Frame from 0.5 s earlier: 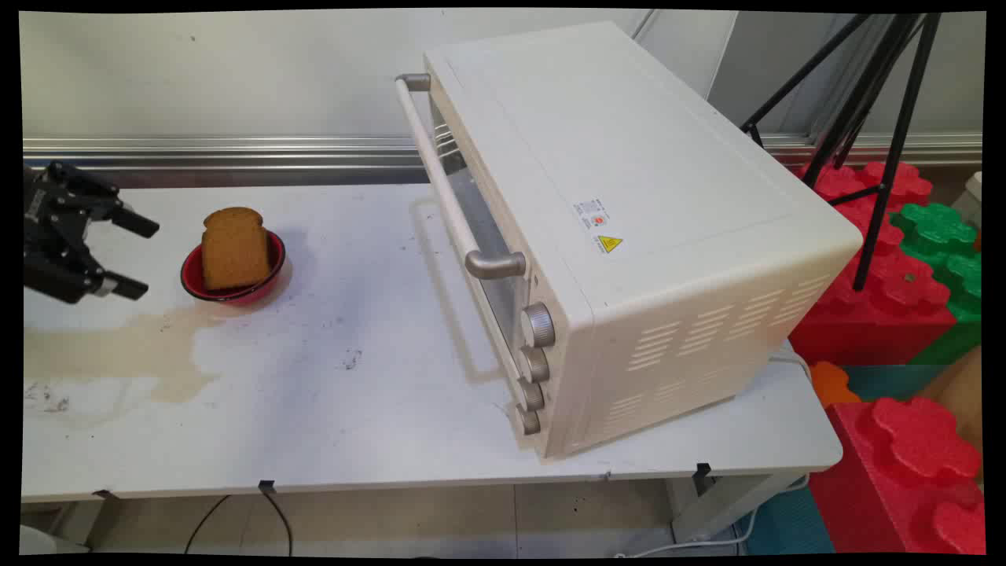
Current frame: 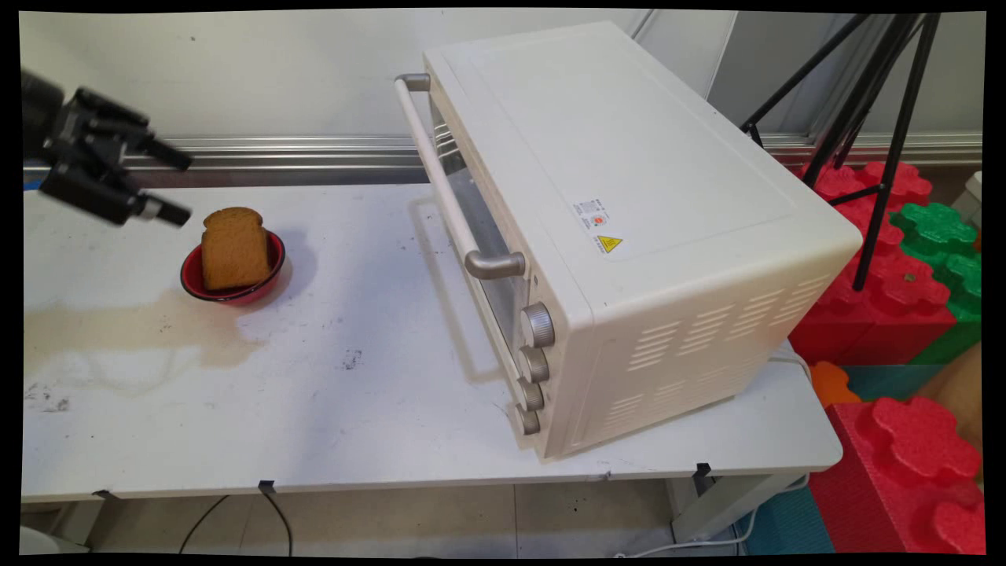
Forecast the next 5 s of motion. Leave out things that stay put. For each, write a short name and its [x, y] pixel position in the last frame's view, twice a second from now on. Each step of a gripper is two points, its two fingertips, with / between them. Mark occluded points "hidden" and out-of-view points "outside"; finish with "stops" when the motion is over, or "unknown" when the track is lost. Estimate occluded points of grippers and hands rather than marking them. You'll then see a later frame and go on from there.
glass oven door with handle: [472, 230] [472, 230] [472, 230] [472, 230] [472, 230] [472, 230] [472, 230] [467, 231] [447, 240] [426, 249] [406, 265]
black robot gripper: [189, 219]/[190, 162] [262, 163]/[257, 112] [335, 107]/[324, 61] [378, 115]/[367, 72] [422, 123]/[409, 82] [442, 128]/[439, 113] [455, 145]/[452, 134] [451, 166]/[448, 155] [414, 191]/[411, 180] [377, 218]/[373, 206] [342, 251]/[339, 238]

